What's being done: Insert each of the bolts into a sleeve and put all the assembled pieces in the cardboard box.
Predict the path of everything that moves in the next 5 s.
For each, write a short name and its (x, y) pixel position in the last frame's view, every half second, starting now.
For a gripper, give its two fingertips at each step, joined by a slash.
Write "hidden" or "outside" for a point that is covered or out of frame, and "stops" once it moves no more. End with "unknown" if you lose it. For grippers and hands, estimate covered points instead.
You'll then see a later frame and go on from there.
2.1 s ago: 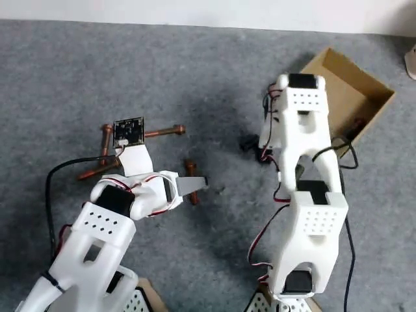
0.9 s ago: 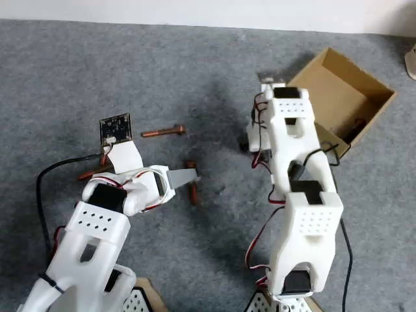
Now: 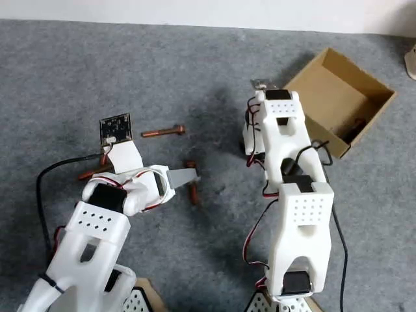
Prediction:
black sleeve: (263, 154) (262, 154) (261, 153) (262, 157) (267, 160) (271, 160) (255, 169) hidden hidden hidden hidden
left gripper: (149, 179)/(198, 174) (149, 179)/(198, 174) (149, 179)/(198, 174) (148, 179)/(197, 173) (140, 177)/(180, 170) (132, 177)/(153, 170) (157, 181)/(176, 176) (171, 179)/(190, 175) (182, 178)/(200, 173) (185, 180)/(202, 176) (186, 180)/(202, 176)
right gripper: (254, 157)/(274, 156) (254, 155)/(272, 153) (254, 151)/(268, 150) (256, 155)/(270, 154) (261, 156)/(275, 157) (265, 152)/(279, 156) (253, 159)/(266, 164) (260, 156)/(273, 162) stops

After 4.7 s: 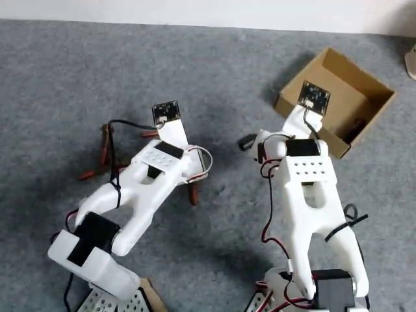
copper bolt: (192, 183) (192, 183) (194, 182) (190, 177) (181, 168) (176, 146) (181, 113) (206, 114) (232, 114) (238, 117) (238, 121)
black sleeve: hidden hidden hidden hidden hidden (249, 154) (244, 163) (241, 162) (239, 160) hidden hidden
left gripper: (185, 180)/(202, 175) (186, 181)/(202, 176) (190, 177)/(198, 175) (185, 172)/(194, 170) (177, 160)/(186, 160) (171, 139)/(182, 140) (176, 111)/(188, 112) (201, 111)/(214, 113) (227, 111)/(240, 114) (234, 113)/(247, 116) (233, 118)/(246, 121)
right gripper: (259, 156)/(272, 161) (259, 157)/(272, 162) (258, 159)/(271, 163) (256, 158)/(269, 162) (248, 152)/(263, 154) (241, 153)/(257, 154) (236, 162)/(251, 161) (233, 160)/(248, 158) (231, 159)/(245, 155) stops

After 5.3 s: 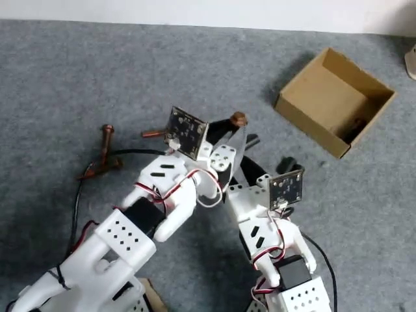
copper bolt: (237, 124) (232, 139) (231, 153) (239, 152) (251, 160) (263, 167) (285, 136) hidden hidden hidden hidden
black sleeve: hidden hidden hidden (240, 161) (251, 167) (263, 173) (285, 141) hidden hidden hidden hidden
left gripper: (231, 122)/(244, 125) (226, 138)/(239, 142) (220, 140)/(245, 151) (214, 144)/(248, 157) (202, 152)/(237, 160) (189, 161)/(226, 164) (181, 157)/(217, 158) (182, 156)/(217, 157) stops
right gripper: (229, 160)/(244, 157) (227, 161)/(241, 158) (229, 162)/(244, 159) (234, 159)/(250, 155) (244, 165)/(260, 164) (254, 172)/(270, 172) (275, 138)/(291, 142) (305, 120)/(319, 125) (330, 107)/(344, 113) (338, 111)/(352, 117) (337, 113)/(354, 121)

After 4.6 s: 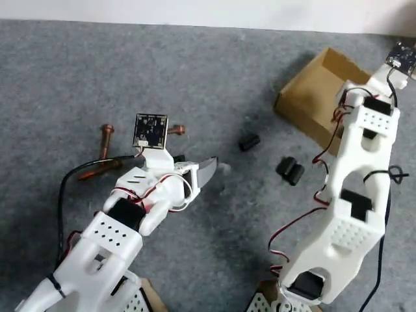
black sleeve: (248, 142) (248, 142) (248, 142) (248, 142) (248, 142) (248, 142) (248, 142) (248, 142) (248, 144) (249, 155) (251, 153)
left gripper: (184, 156)/(218, 157) (184, 156)/(218, 157) (185, 155)/(218, 157) (185, 155)/(218, 157) (185, 155)/(218, 157) (177, 153)/(211, 152) (177, 153)/(211, 152) (177, 153)/(211, 152) (152, 141)/(186, 134) (133, 137)/(169, 134) (125, 142)/(150, 164)
right gripper: (340, 112)/(354, 118) (336, 113)/(354, 122) (331, 112)/(353, 122) (312, 102)/(340, 115) (266, 97)/(296, 113) (251, 117)/(275, 133) (242, 133)/(261, 146) (241, 135)/(258, 149) (242, 139)/(255, 151) (244, 149)/(255, 159) (244, 147)/(257, 156)

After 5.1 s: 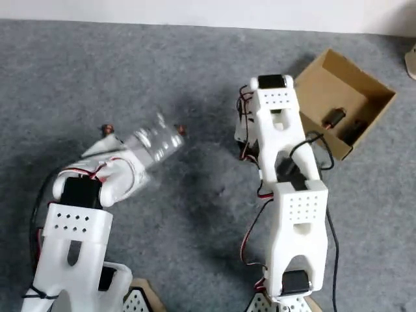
black sleeve: (251, 151) (258, 151) (274, 152) (275, 152) (277, 153) stops
left gripper: (124, 142)/(144, 171) (133, 139)/(140, 174) (135, 123)/(144, 153) (145, 123)/(152, 152) (155, 123)/(159, 151) (161, 125)/(163, 153) (163, 128)/(164, 157) (165, 131)/(165, 162) (163, 130)/(164, 160) (161, 130)/(162, 158) (159, 129)/(161, 156)
right gripper: (244, 145)/(257, 153) (251, 145)/(264, 153) (267, 146)/(280, 153) (269, 146)/(282, 154) (270, 146)/(283, 154) stops

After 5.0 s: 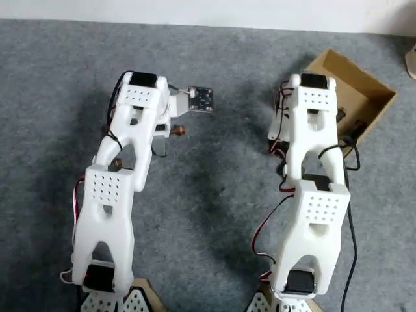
copper bolt: (164, 132) (164, 131) (155, 123) hidden hidden hidden (139, 125) hidden (163, 115) (190, 87) (211, 75)
black sleeve: (280, 152) (280, 152) (280, 152) (281, 146) hidden hidden hidden (275, 139) (276, 143) (263, 158) (262, 145)
left gripper: (159, 129)/(161, 156) (161, 128)/(161, 139) (155, 120)/(153, 128) (147, 98)/(155, 103) (143, 105)/(151, 109) (139, 111)/(148, 114) (140, 116)/(149, 118) (146, 117)/(155, 120) (156, 115)/(165, 117) (186, 91)/(196, 94) (207, 80)/(219, 81)
right gripper: (274, 146)/(287, 153) (274, 146)/(287, 153) (274, 146)/(287, 153) (274, 141)/(288, 148) (283, 135)/(297, 141) (292, 128)/(306, 134) (291, 128)/(306, 133) (273, 139)/(289, 143) (267, 146)/(284, 149) (254, 160)/(272, 162) (253, 146)/(270, 147)

